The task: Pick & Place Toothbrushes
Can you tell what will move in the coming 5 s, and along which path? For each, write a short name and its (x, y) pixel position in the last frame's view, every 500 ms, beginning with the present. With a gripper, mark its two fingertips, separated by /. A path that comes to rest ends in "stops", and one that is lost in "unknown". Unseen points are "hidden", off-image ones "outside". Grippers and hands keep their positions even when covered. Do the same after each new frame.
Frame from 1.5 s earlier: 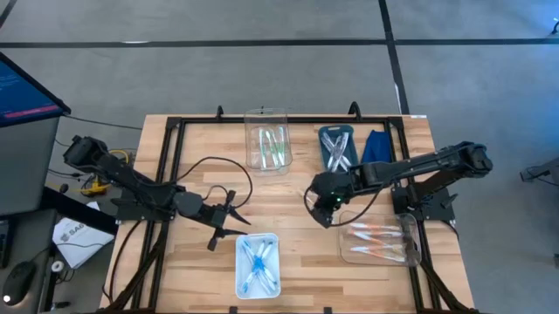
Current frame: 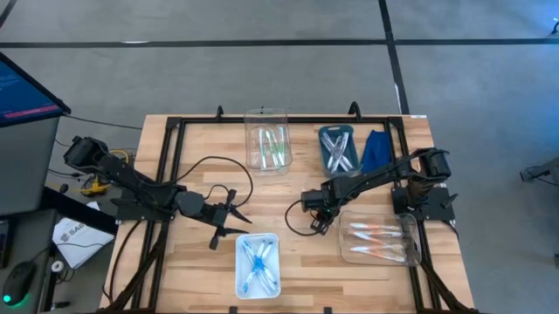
wrapped orange toothbrush: hidden hidden hidden (277, 194) (258, 179) (249, 183) (258, 188) (276, 189) (295, 190) (288, 203) (283, 204)
robot's left gripper: (252, 224)/(249, 233) (252, 224)/(249, 233) (251, 227)/(248, 235) (245, 241)/(240, 248) (243, 234)/(238, 242) (232, 201)/(230, 212) (227, 197)/(224, 207) (224, 200)/(221, 211) (219, 192)/(215, 202) (251, 190)/(250, 202) (252, 185)/(251, 197)
robot's right gripper: (324, 218)/(327, 214) (327, 215)/(327, 214) (317, 212)/(317, 212) (293, 205)/(293, 205) (270, 182)/(270, 181) (257, 185)/(257, 184) (239, 201)/(239, 200) (241, 213)/(241, 212) (277, 193)/(277, 192) (265, 208)/(265, 207) (266, 214)/(266, 213)

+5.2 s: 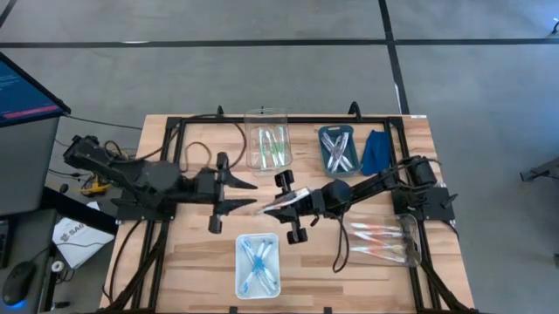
wrapped orange toothbrush: (281, 202) (277, 199) (272, 196) (272, 195) (271, 194) (268, 194) (266, 195) (264, 196) (261, 201) (256, 212) (251, 223)
robot's left gripper: (257, 188)/(257, 199) (259, 190)/(258, 201) (262, 191)/(261, 202) (270, 192)/(269, 203) (267, 193)/(267, 203) (266, 194)/(266, 204) (267, 193)/(266, 203) (265, 199)/(265, 201) (262, 199)/(262, 200) (244, 208)/(244, 209) (236, 222)/(236, 223)
robot's right gripper: (265, 209)/(264, 208) (260, 207)/(260, 206) (256, 201)/(256, 200) (255, 201)/(255, 200) (255, 201)/(255, 201) (255, 201)/(255, 200) (253, 200)/(253, 199) (252, 201)/(252, 199) (246, 201)/(245, 192) (262, 197)/(262, 187) (293, 195)/(293, 188)

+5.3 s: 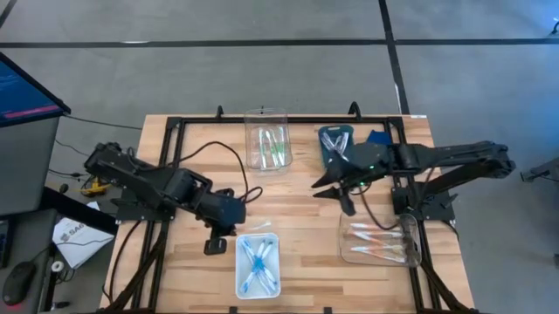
wrapped orange toothbrush: (248, 229) (251, 235) (254, 235) (258, 231) (266, 220) (270, 213) (271, 211) (271, 210) (271, 211) (271, 215) (274, 222)
robot's left gripper: (235, 232)/(235, 233) (236, 237)/(236, 239) (238, 238)/(238, 239) (244, 239)/(244, 240) (255, 233)/(255, 235) (262, 225)/(262, 226) (262, 227)/(262, 228) (263, 224)/(262, 225) (263, 222)/(263, 223) (264, 219)/(263, 224) (254, 205)/(253, 211)
robot's right gripper: (312, 195)/(311, 187) (312, 207)/(310, 199) (278, 220)/(276, 211) (270, 229)/(267, 220) (272, 233)/(268, 218) (273, 231)/(269, 216) (271, 225)/(268, 211) (269, 223)/(267, 212) (269, 221)/(267, 215) (269, 218)/(269, 216) (276, 225)/(276, 223)

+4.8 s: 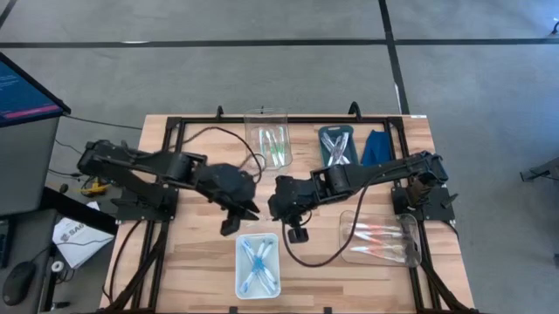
wrapped orange toothbrush: (271, 217) (278, 230) (290, 236) (317, 224) (349, 219) (371, 231) (374, 236) stops
robot's left gripper: (260, 214)/(259, 220) (244, 197)/(243, 204) (241, 202)/(240, 208) (242, 203)/(241, 209) (242, 202)/(242, 208) (244, 206)/(244, 212) (246, 216)/(245, 223) (244, 228)/(242, 235) (245, 228)/(242, 235) (246, 228)/(244, 236) (249, 230)/(247, 238)
robot's right gripper: (274, 219)/(274, 219) (283, 230)/(283, 229) (295, 234)/(294, 233) (316, 225)/(316, 225) (355, 219)/(356, 218) (373, 240)/(373, 240) (379, 236)/(379, 235) (382, 242)/(383, 241) (378, 250)/(381, 245) (376, 253)/(383, 242) (375, 244)/(383, 233)

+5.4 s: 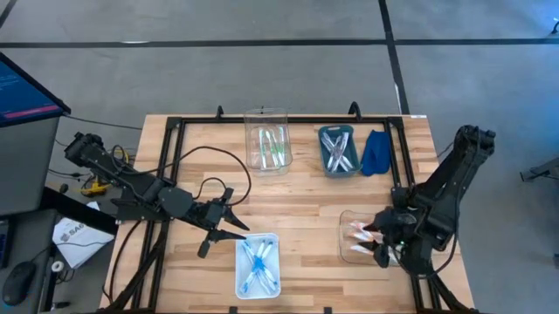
robot's left gripper: (249, 230)/(247, 238) (251, 226)/(249, 233) (253, 220)/(252, 228) (254, 220)/(253, 227) (254, 220)/(253, 227) (255, 216)/(254, 222) (255, 216)/(254, 223) (255, 216)/(254, 223) (255, 216)/(254, 223) (255, 217)/(254, 221) (243, 201)/(243, 201)
robot's right gripper: (360, 243)/(364, 229) (334, 212)/(334, 210) (314, 190)/(314, 189) (322, 171)/(322, 171) (340, 165)/(340, 165) (348, 166)/(348, 166) (355, 167)/(355, 167) (353, 169)/(353, 169) (350, 175)/(350, 175) stops

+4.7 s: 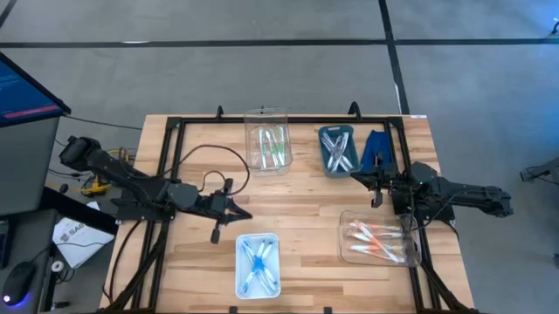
robot's left gripper: (254, 216)/(254, 217) (235, 191)/(235, 191) (228, 182)/(228, 182) stops

